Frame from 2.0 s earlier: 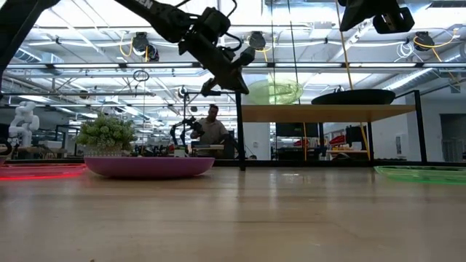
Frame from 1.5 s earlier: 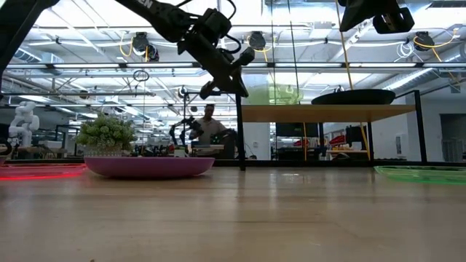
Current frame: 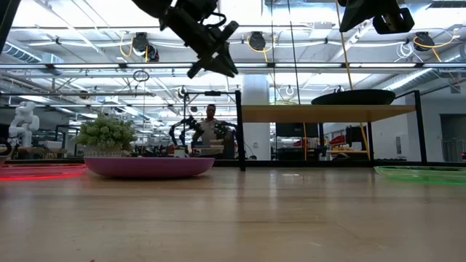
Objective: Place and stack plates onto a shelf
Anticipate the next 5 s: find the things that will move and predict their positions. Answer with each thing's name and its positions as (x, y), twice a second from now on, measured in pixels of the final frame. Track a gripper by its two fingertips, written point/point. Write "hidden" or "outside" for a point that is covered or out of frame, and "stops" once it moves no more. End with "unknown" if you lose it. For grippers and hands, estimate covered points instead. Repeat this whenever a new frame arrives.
robot's left gripper: (234, 78)/(237, 75) (223, 85)/(225, 83) (218, 99)/(218, 97) (228, 101)/(228, 100) (232, 103)/(232, 103) (238, 106)/(238, 105) (243, 105)/(242, 104) (242, 109)/(242, 108) (219, 104)/(219, 102) (177, 115)/(177, 115) (161, 134)/(161, 134)

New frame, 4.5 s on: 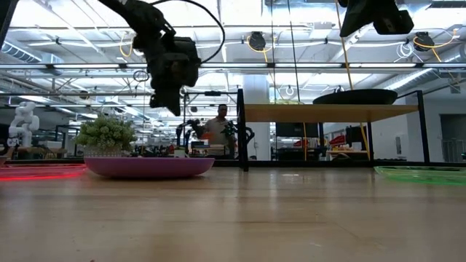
purple plate: (149, 167) (149, 167) (149, 167) (149, 167) (150, 167) (157, 153) (172, 120) (182, 95) (195, 100) (200, 105) (203, 110)
robot's left gripper: (177, 115)/(177, 115) (161, 134)/(161, 134) (124, 151)/(129, 149) (119, 165)/(130, 160) (128, 166)/(130, 165) (138, 154)/(138, 153) (149, 128)/(150, 127) (156, 116)/(157, 115) (164, 117)/(165, 116) stops
robot's right gripper: (344, 36)/(344, 36) (346, 37)/(346, 37) (346, 37)/(346, 37) (346, 37)/(346, 37) (345, 36)/(345, 36) (337, 30)/(337, 30) (320, 32)/(320, 32) (284, 49)/(284, 49) (258, 58)/(259, 59) (250, 70)/(262, 84) (259, 93)/(268, 102)

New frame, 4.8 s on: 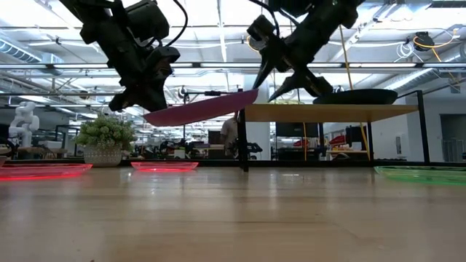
purple plate: (202, 108) (205, 113) (216, 103) (226, 93) (251, 66) (275, 30) (294, 15) (308, 19) (312, 39) (332, 74) (344, 87)
robot's left gripper: (167, 118)/(168, 118) (167, 118)/(168, 118) (169, 114)/(171, 113) (175, 99)/(186, 84) (178, 79)/(186, 60) (177, 83)/(185, 66) (176, 83)/(185, 67) (176, 83)/(184, 67) (177, 81)/(184, 63) stops
robot's right gripper: (259, 87)/(270, 98) (261, 100)/(267, 106) (270, 109)/(270, 109) (278, 109)/(278, 109) (304, 86)/(304, 86) (323, 49)/(323, 49) (336, 30)/(337, 30) (346, 27)/(346, 27) (348, 41)/(348, 41) (367, 65)/(367, 65) (380, 77)/(380, 77)

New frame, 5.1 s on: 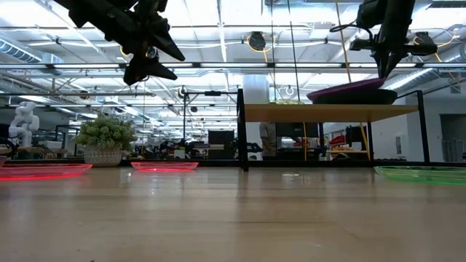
translucent green plate: (280, 106) (280, 106) (280, 106) (280, 106) (280, 106) (249, 109) (205, 146) (198, 160) stops
purple plate: (346, 90) (347, 88) (352, 92) (355, 92) (355, 92) (346, 92) (341, 93) (340, 93) (341, 93) (347, 94) (353, 94)
black plate: (355, 98) (353, 98) (352, 98) (355, 98) (355, 98) (346, 98) (341, 98) (340, 98) (340, 98) (347, 98) (353, 98)
robot's left gripper: (177, 79)/(183, 60) (177, 79)/(183, 60) (177, 79)/(183, 61) (175, 80)/(182, 62) (175, 82)/(183, 65) (175, 82)/(183, 65) (175, 82)/(183, 65) (170, 89)/(178, 74) stops
robot's right gripper: (381, 80)/(381, 80) (382, 81)/(382, 81) (389, 84)/(390, 84) (389, 86)/(396, 86) (396, 83)/(397, 83) (389, 91)/(389, 91) (360, 73)/(360, 73) (323, 81)/(323, 81) (326, 98)/(326, 98) (343, 103)/(343, 103) (353, 105)/(353, 105)

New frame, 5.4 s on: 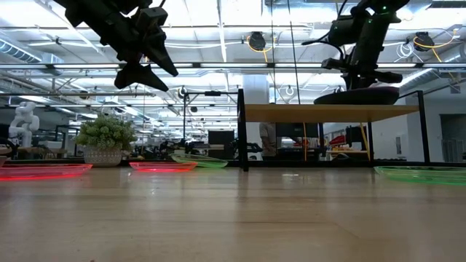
translucent green plate: (199, 161) (199, 161) (199, 161) (199, 161) (199, 161) (199, 161) (200, 161) (203, 161) (206, 160) (210, 156) (212, 144)
robot's left gripper: (168, 90)/(177, 75) (169, 92)/(180, 80) (152, 119)/(165, 109) (160, 133)/(173, 123) (163, 144)/(177, 135) (167, 154)/(182, 145) (170, 158)/(182, 151) (176, 157)/(182, 154) (178, 156)/(180, 155) (184, 149)/(185, 149) (189, 142)/(189, 142)
robot's right gripper: (356, 105)/(356, 105) (353, 74)/(353, 74) (348, 46)/(348, 46) (332, 29)/(332, 29) (331, 25)/(331, 25) (331, 25)/(331, 25) (331, 25)/(331, 25) (331, 25)/(331, 25) (331, 25)/(331, 25) (331, 33)/(331, 33) (326, 27)/(326, 27)

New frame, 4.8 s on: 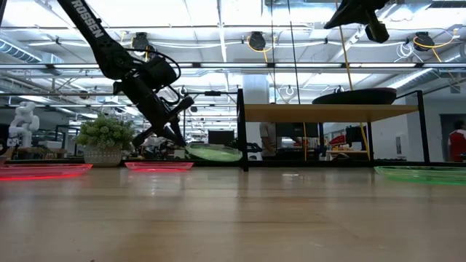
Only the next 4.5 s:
translucent green plate: (213, 153) (211, 130) (208, 107) (213, 86) (227, 67) (234, 54) (252, 63) (270, 73) (275, 85) (274, 92)
robot's left gripper: (187, 146)/(187, 146) (186, 126)/(186, 126) (179, 106)/(179, 106) (191, 85)/(191, 85) (202, 73)/(202, 73) (207, 62)/(207, 62) (233, 56)/(233, 56) (251, 76)/(251, 76) (245, 88)/(245, 88) (245, 91)/(245, 91)
robot's right gripper: (326, 27)/(326, 27) (326, 27)/(326, 27) (327, 28)/(327, 28) (327, 29)/(327, 29) (326, 28)/(326, 28) (321, 21)/(321, 21) (319, 17)/(319, 17) (328, 1)/(328, 1) stops

